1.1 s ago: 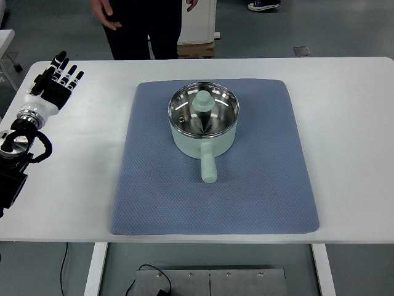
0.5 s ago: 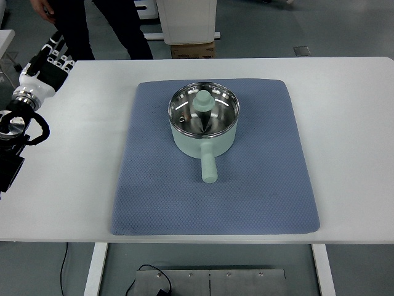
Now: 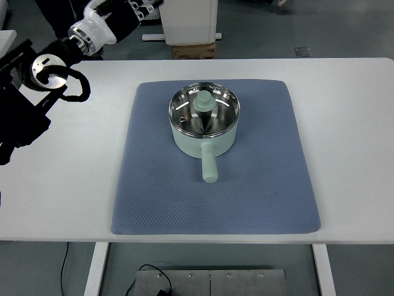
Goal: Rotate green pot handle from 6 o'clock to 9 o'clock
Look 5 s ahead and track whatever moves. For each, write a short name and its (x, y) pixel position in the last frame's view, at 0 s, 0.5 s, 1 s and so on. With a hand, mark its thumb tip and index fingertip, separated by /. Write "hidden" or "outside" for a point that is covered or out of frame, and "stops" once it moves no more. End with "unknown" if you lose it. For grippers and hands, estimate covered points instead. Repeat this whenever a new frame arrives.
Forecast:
green pot with glass lid: (204, 125) (204, 125) (204, 125) (204, 125) (204, 125) (203, 125) (202, 125) (201, 124) (199, 124) stops
black and white robot hand: (133, 1)/(156, 0) (248, 44)/(251, 1) (248, 161)/(284, 115) (229, 184)/(265, 143) (223, 196)/(261, 157) (212, 199)/(251, 161) (198, 196)/(237, 158) (183, 193)/(222, 156) (169, 190)/(207, 153) (159, 183)/(195, 146) (148, 171)/(181, 134)

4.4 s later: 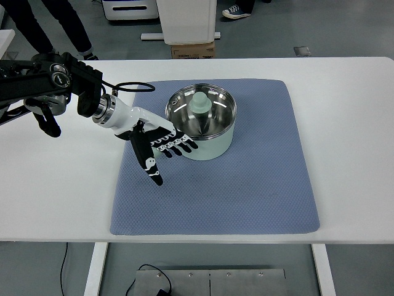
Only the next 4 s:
black and white robot hand: (161, 184)/(198, 147) (149, 173)/(183, 136) (138, 161)/(169, 124) (127, 150)/(154, 113) (119, 125)/(145, 86) (119, 33)/(126, 3) (53, 2)/(72, 0) (24, 39)/(35, 25) (34, 57)/(45, 42)

